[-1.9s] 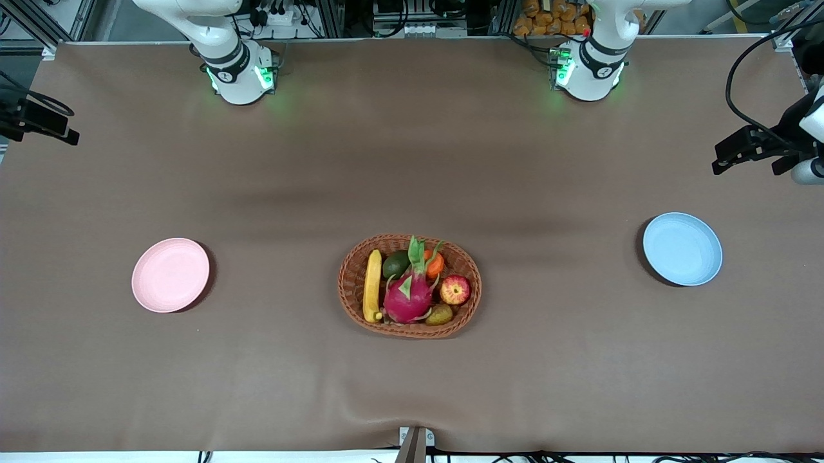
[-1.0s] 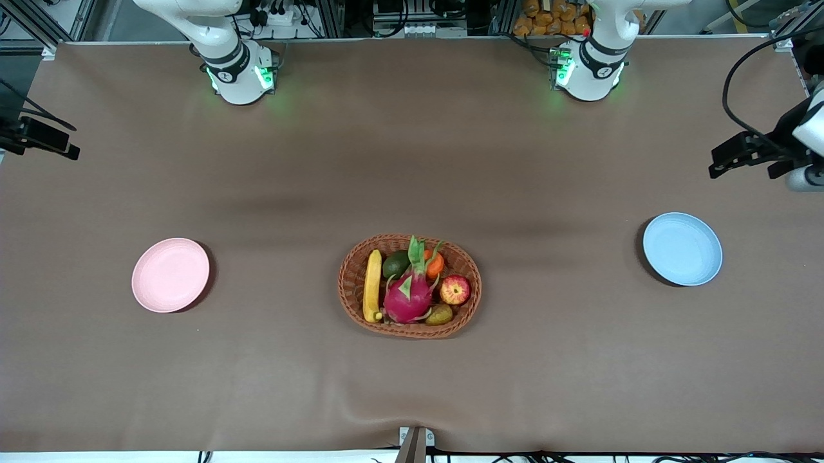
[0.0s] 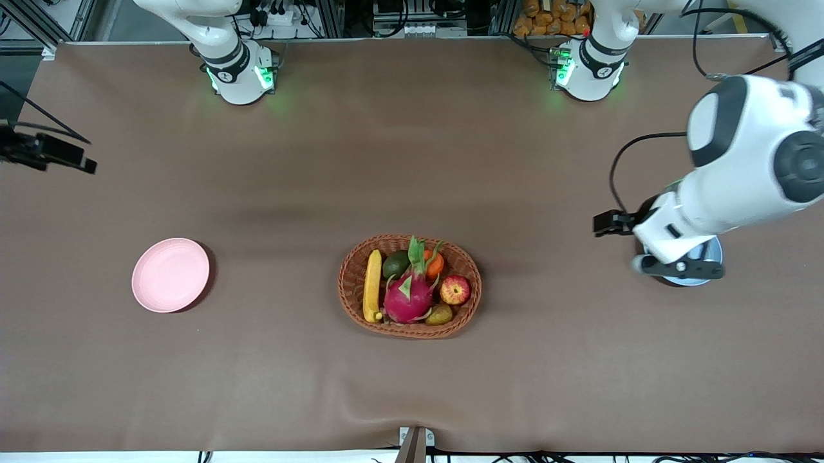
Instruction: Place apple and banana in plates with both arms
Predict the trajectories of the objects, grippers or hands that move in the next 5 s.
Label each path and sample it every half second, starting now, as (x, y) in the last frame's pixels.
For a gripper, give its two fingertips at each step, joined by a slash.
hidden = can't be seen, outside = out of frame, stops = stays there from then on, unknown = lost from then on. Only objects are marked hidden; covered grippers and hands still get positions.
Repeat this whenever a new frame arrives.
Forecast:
robot's left gripper: (597, 233)/(643, 237) (551, 258)/(594, 262) (508, 275)/(548, 278) (466, 282)/(504, 283) (445, 286)/(481, 287) (436, 284)/(472, 286) (444, 289)/(480, 291) (442, 286)/(477, 288) (441, 286)/(470, 287) stops
robot's right gripper: (52, 168)/(96, 170) (85, 193)/(126, 193) (92, 198)/(133, 197) (95, 207)/(134, 207) (115, 216)/(151, 217) (123, 218)/(159, 219) stops

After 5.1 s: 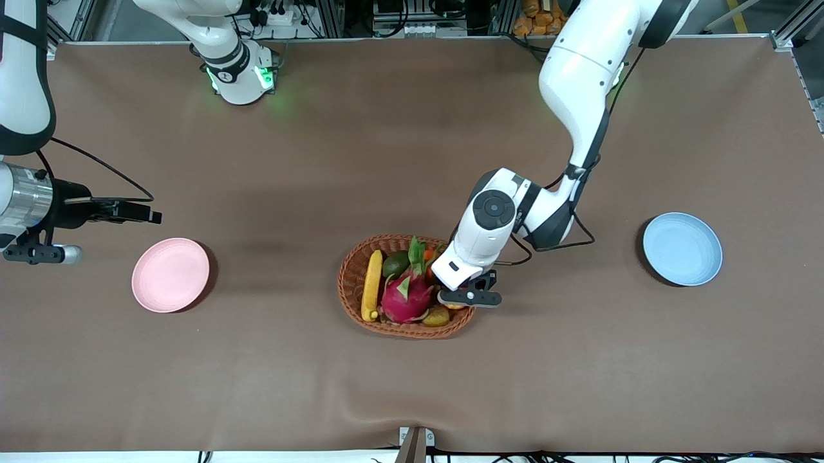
red-yellow apple: (455, 295) hidden (566, 285) (630, 265) (671, 252) (690, 251) (687, 249) (687, 245) stops
robot's left gripper: (444, 289)/(470, 291) (467, 273)/(496, 274) (558, 279)/(588, 285) (623, 254)/(653, 263) (671, 241)/(698, 251) (687, 240)/(712, 252) (680, 239)/(704, 250) (678, 238)/(711, 253) (699, 254)/(736, 272) (703, 260)/(743, 279) (685, 245)/(728, 262)
robot's right gripper: (125, 218)/(159, 218) (125, 219)/(161, 219) (170, 245)/(208, 240) (243, 292)/(282, 286) (304, 315)/(342, 308) (334, 321)/(370, 312) (354, 318)/(389, 310) (351, 323)/(378, 318) (354, 322)/(378, 318) (355, 322)/(375, 318) (364, 317)/(380, 314)

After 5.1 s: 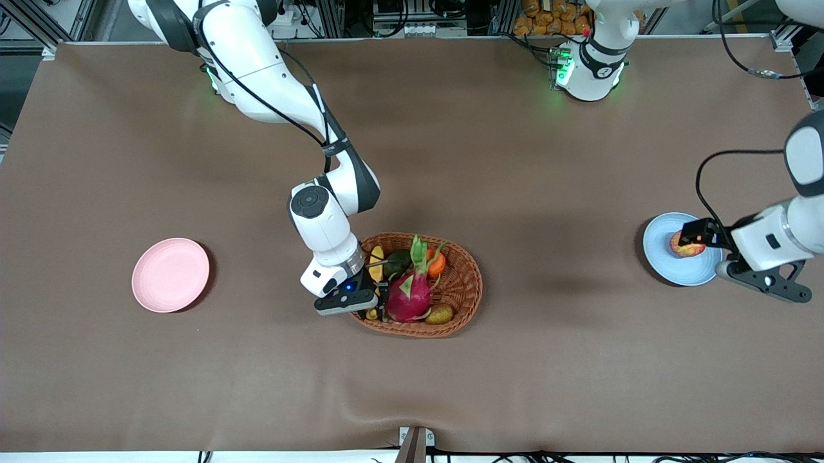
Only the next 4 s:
yellow banana: (375, 283) (373, 283) (363, 279) (313, 266) (219, 255) (200, 258) (181, 260) stops
robot's left gripper: (683, 243)/(727, 259) (699, 195)/(750, 206) (739, 141)/(795, 144) (732, 160)/(788, 158) (724, 167)/(779, 164) (712, 173)/(765, 167) stops
robot's right gripper: (363, 317)/(380, 314) (364, 317)/(377, 315) (356, 317)/(368, 315) (303, 308)/(317, 307) (198, 286)/(212, 287) (122, 280)/(135, 279) (152, 293)/(163, 292) (154, 295)/(175, 294) (128, 278)/(161, 274)

